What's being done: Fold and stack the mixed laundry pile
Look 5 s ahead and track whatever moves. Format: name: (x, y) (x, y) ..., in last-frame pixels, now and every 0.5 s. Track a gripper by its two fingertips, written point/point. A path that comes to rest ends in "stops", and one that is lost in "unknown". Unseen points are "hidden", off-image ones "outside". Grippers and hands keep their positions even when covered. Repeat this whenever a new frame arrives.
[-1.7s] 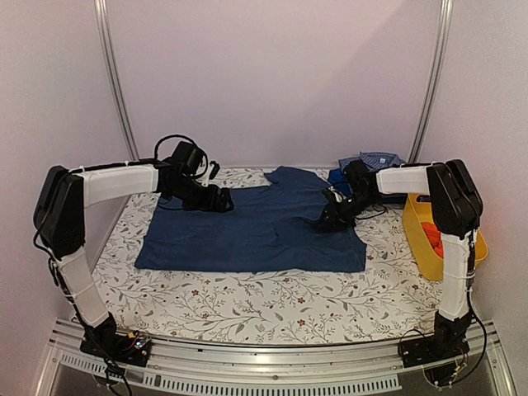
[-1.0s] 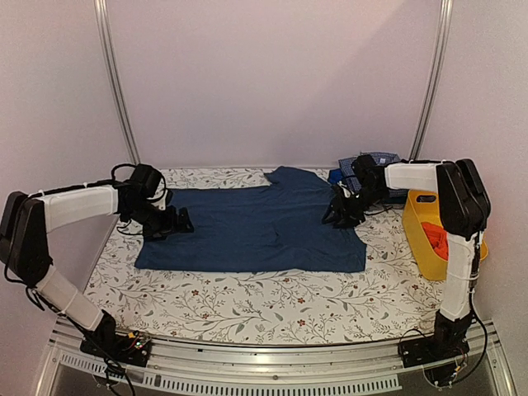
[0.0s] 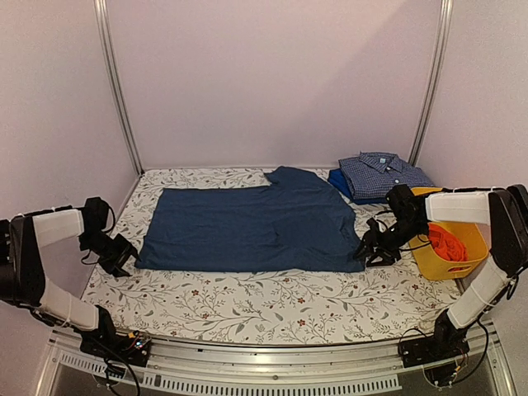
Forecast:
dark blue t-shirt: (256, 229) (256, 229) (256, 229) (256, 232) (257, 243) (257, 252) stops
robot's left gripper: (130, 274)/(140, 261) (135, 273)/(141, 265) (140, 267)/(140, 267) (137, 271)/(137, 271) (128, 290)/(128, 290) (115, 263)/(130, 233) (121, 164)/(141, 143) (139, 162)/(155, 147) (151, 184)/(170, 172) (154, 190)/(173, 180) (154, 192)/(173, 182)
robot's right gripper: (354, 258)/(366, 265) (355, 266)/(368, 272) (353, 266)/(362, 271) (361, 274)/(362, 274) (368, 299)/(369, 299) (358, 252)/(377, 262) (355, 156)/(376, 168) (331, 143)/(342, 155) (317, 188)/(331, 190) (321, 201)/(333, 200) (322, 199)/(332, 197)

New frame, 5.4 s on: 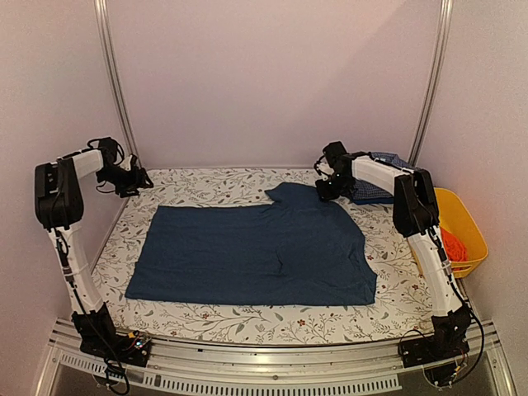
dark blue t-shirt: (257, 252) (257, 252) (257, 252) (257, 252) (257, 252) (257, 252) (257, 254) (257, 257) (257, 260) (257, 262) (257, 264)
robot's left gripper: (140, 193)/(154, 186) (149, 204)/(159, 202) (160, 204)/(167, 204) (160, 205)/(166, 205) (157, 206)/(162, 207) (164, 207)/(165, 207) (163, 202)/(163, 202) (158, 204)/(158, 204) (150, 216)/(150, 216) (145, 225)/(145, 225) (145, 228)/(145, 228)
robot's right gripper: (322, 199)/(322, 199) (325, 198)/(325, 198) (326, 199)/(326, 199) (328, 200)/(328, 200) (328, 200)/(328, 200) (329, 201)/(329, 201) (332, 194)/(333, 194) (335, 196)/(335, 196) (339, 209)/(339, 209) (343, 229)/(343, 229) (345, 232)/(345, 232)

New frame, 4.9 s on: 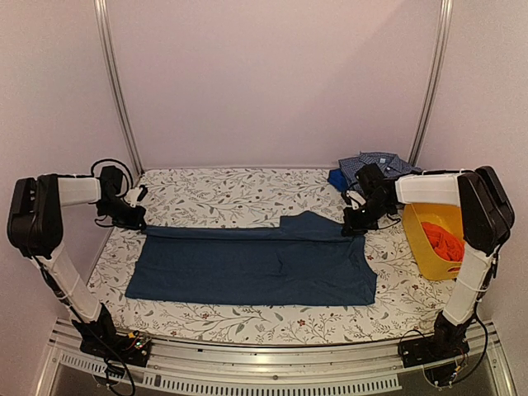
robot's left gripper: (145, 227)/(145, 227) (145, 234)/(145, 234) (140, 238)/(149, 239) (134, 179)/(149, 181) (233, 183)/(244, 184) (281, 221)/(290, 222) (276, 218)/(287, 220) (284, 219)/(288, 220) (286, 222)/(286, 222) (286, 220)/(286, 220) (287, 266)/(287, 266)
robot's right gripper: (343, 233)/(344, 233) (347, 232)/(348, 232) (345, 237)/(353, 237) (345, 199)/(359, 200) (330, 203)/(342, 205) (323, 215)/(334, 216) (318, 215)/(328, 217) (312, 214)/(320, 215) (314, 213)/(314, 213) (316, 217)/(317, 217) (319, 255)/(320, 254)

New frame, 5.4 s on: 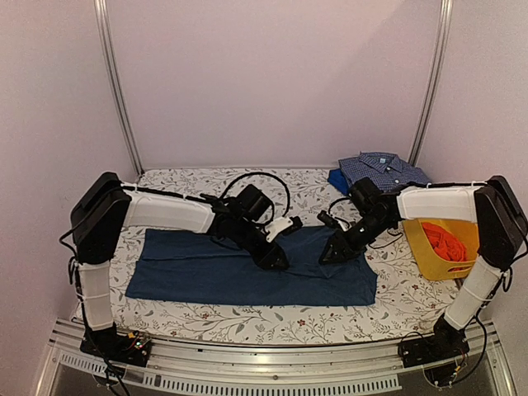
robot's left gripper: (281, 258)/(288, 267) (258, 217)/(269, 227) (250, 226)/(261, 235) (256, 229)/(266, 238) (300, 254)/(306, 262) (299, 283)/(301, 293) (297, 279)/(299, 290) (296, 278)/(299, 289) (291, 274)/(295, 286) (236, 201)/(264, 218) (162, 230)/(186, 222)
robot's right gripper: (320, 263)/(328, 262) (313, 246)/(321, 245) (328, 276)/(334, 276) (327, 266)/(334, 268) (324, 261)/(331, 262) (330, 263)/(338, 265) (322, 259)/(329, 261) (323, 269)/(331, 271) (332, 287)/(339, 289) (330, 265)/(338, 268) (317, 251)/(327, 254)

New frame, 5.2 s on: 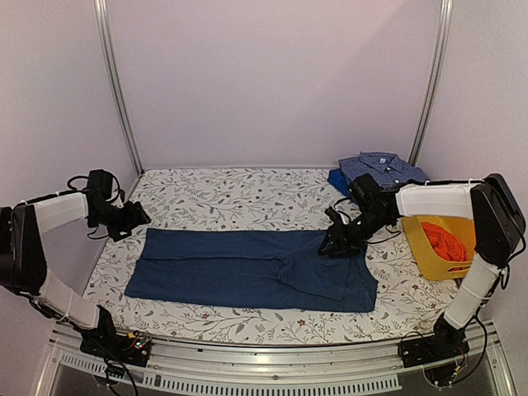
dark blue t-shirt: (255, 270) (255, 270) (255, 270) (254, 268) (253, 268) (253, 268) (251, 266) (245, 252) (236, 243) (233, 238) (234, 235)
robot's left gripper: (133, 233)/(151, 221) (137, 237)/(150, 225) (145, 236)/(152, 229) (149, 223)/(149, 223) (146, 226)/(149, 223) (147, 193)/(160, 187) (187, 230)/(199, 230) (161, 229)/(174, 226) (175, 228)/(184, 229) (178, 241)/(185, 243) (186, 247)/(190, 249)
robot's right gripper: (318, 254)/(329, 257) (329, 274)/(338, 276) (329, 275)/(338, 277) (328, 275)/(337, 277) (326, 274)/(336, 276) (321, 233)/(333, 236) (311, 272)/(323, 272) (296, 237)/(306, 236) (295, 215)/(306, 213) (294, 230)/(301, 230) (297, 220)/(301, 220)

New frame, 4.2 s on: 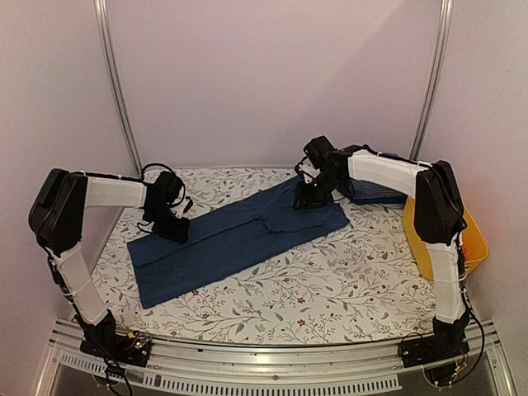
dark blue t-shirt: (233, 238) (233, 238) (237, 232) (245, 242) (252, 253) (257, 261) (259, 264) (259, 263) (259, 263) (264, 258) (279, 245)
robot's left gripper: (179, 239)/(186, 241) (177, 243)/(183, 245) (192, 256)/(194, 258) (213, 278)/(213, 278) (259, 297)/(259, 298) (230, 215)/(230, 215) (220, 225)/(221, 225) (222, 231)/(222, 231) (231, 253)/(231, 253) (232, 259)/(232, 259) (234, 259)/(234, 259)
robot's right gripper: (294, 209)/(304, 209) (296, 236)/(302, 236) (302, 208)/(308, 207) (306, 199)/(316, 197) (315, 211)/(324, 211) (303, 207)/(313, 208) (307, 202)/(316, 200) (300, 196)/(311, 193) (290, 204)/(300, 203) (296, 232)/(305, 231) (305, 214)/(313, 213)

